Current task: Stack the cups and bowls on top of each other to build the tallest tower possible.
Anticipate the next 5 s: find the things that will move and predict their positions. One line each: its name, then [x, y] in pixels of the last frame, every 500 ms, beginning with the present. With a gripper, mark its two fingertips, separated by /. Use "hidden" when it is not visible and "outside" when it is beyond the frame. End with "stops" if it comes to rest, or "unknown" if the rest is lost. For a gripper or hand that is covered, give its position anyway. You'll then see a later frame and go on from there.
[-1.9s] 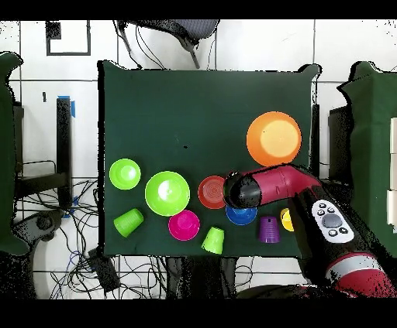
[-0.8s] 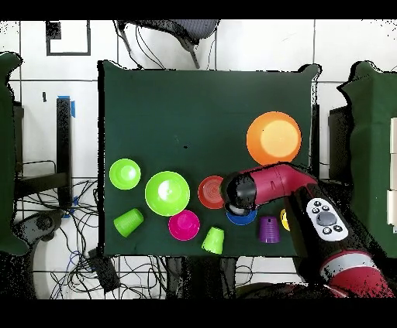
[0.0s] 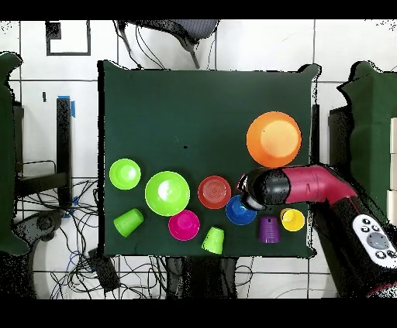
gripper: [248, 186]/[259, 191] [237, 175]/[250, 177] [225, 173]/[237, 171] [220, 182]/[231, 177] [222, 191]/[232, 184] [225, 192]/[234, 185] [225, 196]/[234, 188] [221, 197]/[229, 190] [218, 199]/[226, 192] stops

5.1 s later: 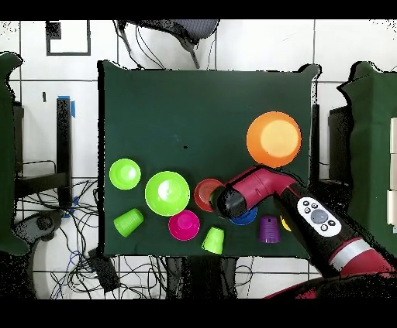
red translucent bowl: [211, 195] [210, 197] [214, 197] [222, 197] [239, 191] [249, 187] [263, 175] [286, 155] [309, 137] [322, 127] [326, 123]
blue bowl: [243, 210] [243, 210] [245, 210] [251, 210] [256, 210] [251, 201] [254, 201] stops
gripper: [218, 199]/[226, 192] [221, 195]/[223, 193] [221, 195]/[223, 193] [225, 193]/[227, 192] [245, 186]/[245, 186] [258, 181]/[258, 181] [269, 170]/[269, 170] [290, 152]/[290, 152] [313, 132]/[313, 132] [332, 115]/[332, 115] [340, 110]/[340, 110]

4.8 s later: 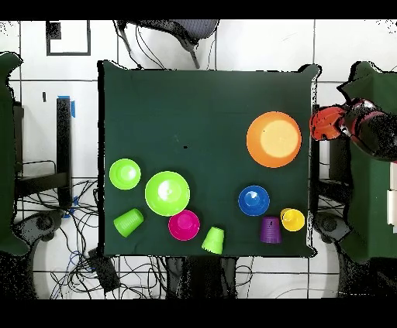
red translucent bowl: [328, 123] [321, 123] [313, 126] [307, 128] [300, 128] [294, 132] [295, 133] [302, 135] [305, 137] [304, 138] [301, 139]
large orange bowl: [274, 139] [274, 139] [274, 139] [269, 142] [263, 145] [258, 148] stops
gripper: [340, 110]/[340, 110] [331, 110]/[331, 110] [322, 114]/[322, 114] [316, 116]/[316, 116] [307, 115]/[307, 115] [301, 119]/[301, 119] [301, 121]/[301, 121] [311, 123]/[311, 123] [315, 125]/[315, 125] [312, 126]/[312, 126] [310, 126]/[310, 126]

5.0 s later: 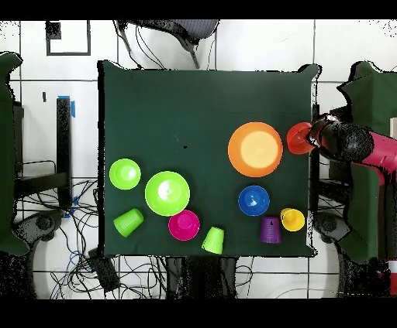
red translucent bowl: [301, 138] [299, 146] [296, 153] [293, 159] [287, 161] [281, 159] [277, 157] [273, 157] [263, 155] [256, 153] [252, 152]
large orange bowl: [256, 149] [256, 149] [256, 149] [255, 149] [251, 148] [245, 145] [241, 144] [238, 143] [231, 140] [224, 138] [222, 136]
gripper: [310, 126]/[310, 126] [307, 132]/[307, 132] [305, 143]/[305, 143] [299, 148]/[299, 148] [292, 148]/[292, 148] [286, 146]/[286, 146] [282, 143]/[282, 143] [276, 143]/[276, 143] [266, 141]/[266, 141] [258, 138]/[258, 138] [255, 139]/[255, 139]

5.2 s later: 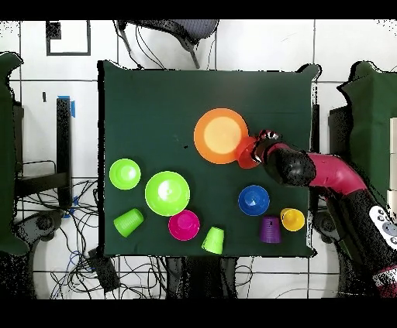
red translucent bowl: [251, 152] [247, 147] [244, 147] [234, 147] [236, 149] [238, 150] [240, 153] [240, 168] [235, 172] [228, 169] [223, 164]
large orange bowl: [221, 136] [221, 136] [221, 136] [210, 126] [207, 123] stops
gripper: [253, 138]/[253, 138] [253, 132]/[253, 132] [249, 132]/[249, 132] [240, 134]/[240, 134] [240, 137]/[240, 137] [247, 138]/[247, 138] [252, 145]/[252, 145] [248, 158]/[248, 158] [241, 162]/[241, 162] [235, 161]/[235, 161] [229, 155]/[229, 155]

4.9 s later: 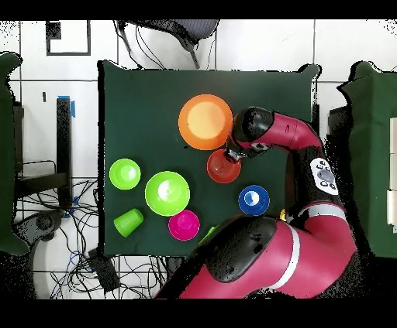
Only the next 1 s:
red translucent bowl: [224, 166] [221, 157] [228, 151]
gripper: [231, 157]/[231, 157] [229, 149]/[229, 149] [238, 140]/[238, 140]

